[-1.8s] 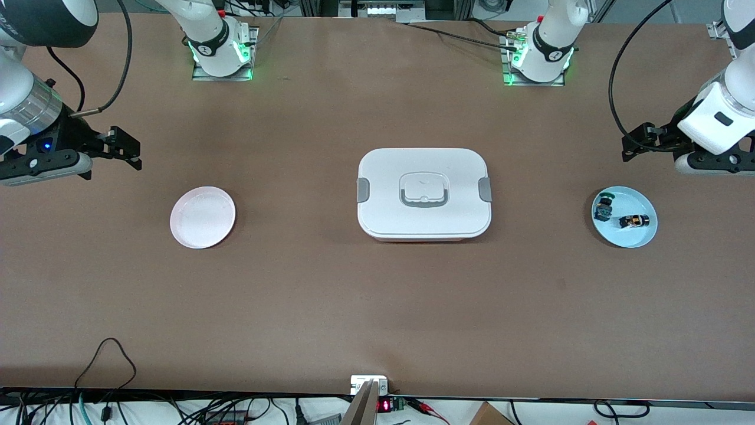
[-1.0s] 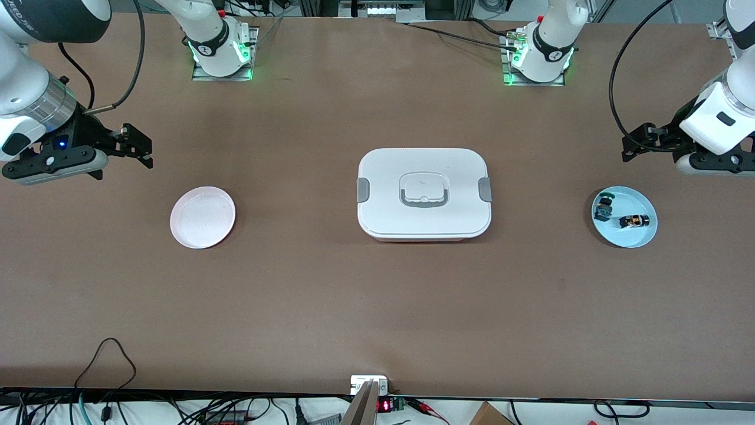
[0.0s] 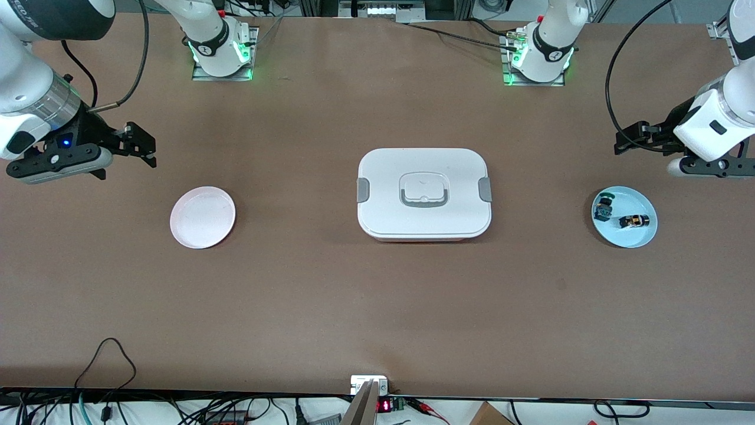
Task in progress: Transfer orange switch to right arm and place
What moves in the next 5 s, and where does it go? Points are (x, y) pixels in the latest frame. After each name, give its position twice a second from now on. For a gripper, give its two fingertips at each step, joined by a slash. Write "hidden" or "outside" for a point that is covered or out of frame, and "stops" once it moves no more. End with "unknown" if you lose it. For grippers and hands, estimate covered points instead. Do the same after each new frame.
orange and black switch: (635, 221) (635, 221) (635, 221) (635, 221) (635, 221) (635, 221) (635, 221) (635, 221) (636, 219) (636, 205) (617, 185)
robot's left gripper: (617, 150)/(661, 152) (613, 161)/(656, 162) (626, 193)/(664, 192) (629, 220)/(663, 221) (631, 224)/(664, 225) (627, 224)/(659, 224) (621, 222)/(651, 222) (620, 221)/(644, 221) (622, 222)/(645, 223) (628, 207)/(651, 211) (610, 171)/(626, 181)

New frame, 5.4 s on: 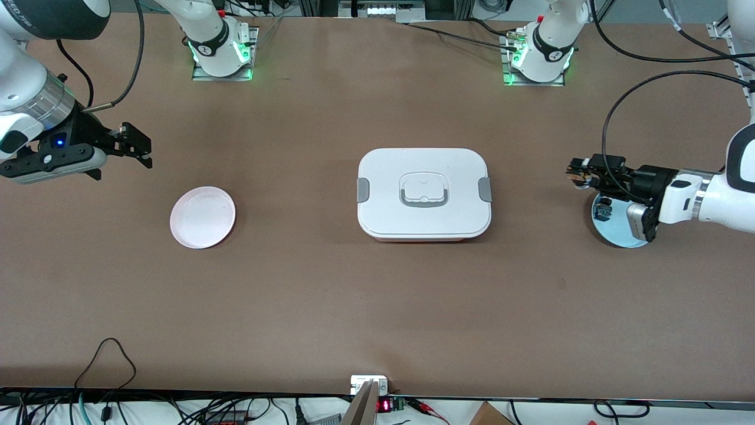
orange and black switch: (582, 176) (511, 169) (466, 168) (434, 169) (409, 170) (394, 169) stops
robot's left gripper: (570, 163)/(577, 178) (508, 148)/(504, 177) (450, 149)/(446, 184) (423, 156)/(419, 191) (403, 156)/(400, 190) (389, 153)/(386, 186) stops
robot's right gripper: (101, 176)/(148, 165) (97, 175)/(144, 164) (113, 168)/(156, 157) (202, 155)/(225, 135) (273, 157)/(274, 140) (341, 161)/(341, 148) (382, 154)/(383, 144) (387, 153)/(386, 144) (390, 153)/(390, 146) (394, 154)/(394, 149) (396, 155)/(396, 150)

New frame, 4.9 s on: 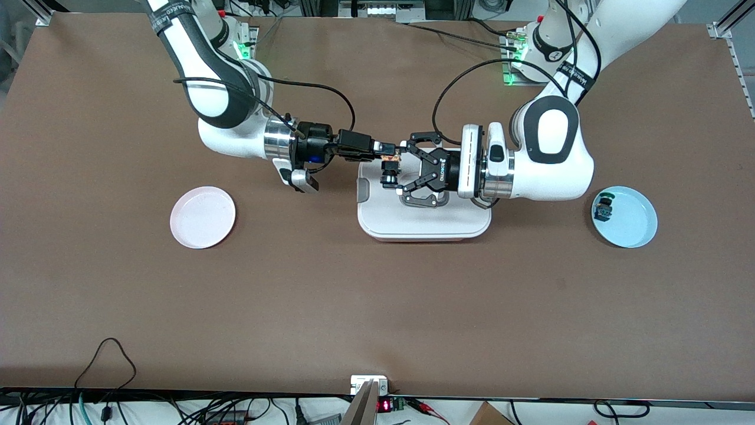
orange and black switch: (389, 168) (389, 170) (389, 173) (373, 177) (351, 181) (315, 186) (256, 196) (202, 212) (162, 219) (160, 217) (180, 216)
robot's left gripper: (386, 152)/(383, 184) (386, 152)/(383, 185) (386, 152)/(383, 187) (391, 148)/(388, 193) (398, 150)/(397, 196) (410, 142)/(408, 188) (432, 119)/(431, 163) (486, 129)/(497, 167) (543, 143)/(573, 174) (595, 152)/(640, 162) (631, 143)/(678, 141)
robot's right gripper: (396, 154)/(396, 150) (396, 155)/(396, 150) (394, 157)/(395, 153) (391, 162)/(391, 158) (375, 167)/(376, 162) (314, 174)/(315, 168) (249, 186)/(255, 178) (189, 205)/(199, 197) (144, 210)/(157, 205) (150, 201)/(163, 199) (177, 207)/(189, 205)

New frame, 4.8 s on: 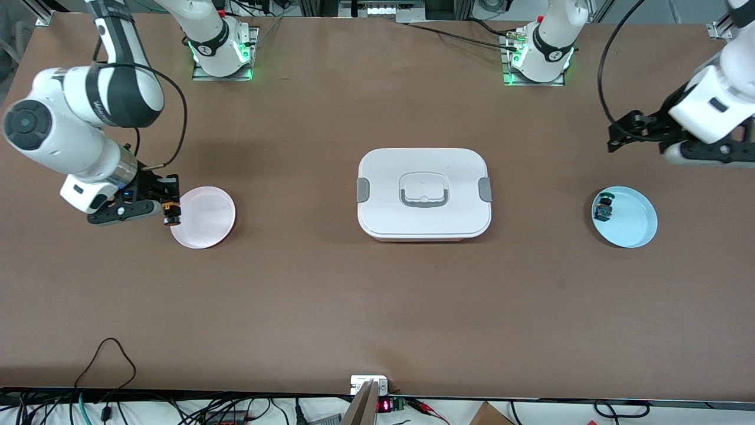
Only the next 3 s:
orange and black switch: (171, 214) (191, 218) (208, 222) stops
robot's left gripper: (611, 148)/(658, 150) (633, 144)/(679, 142) (627, 145)/(674, 143) stops
robot's right gripper: (164, 202)/(176, 200) (190, 209)/(201, 207) (199, 215)/(210, 213) (204, 216)/(214, 214) (189, 212)/(210, 208) (145, 194)/(184, 186) (89, 148)/(137, 138)

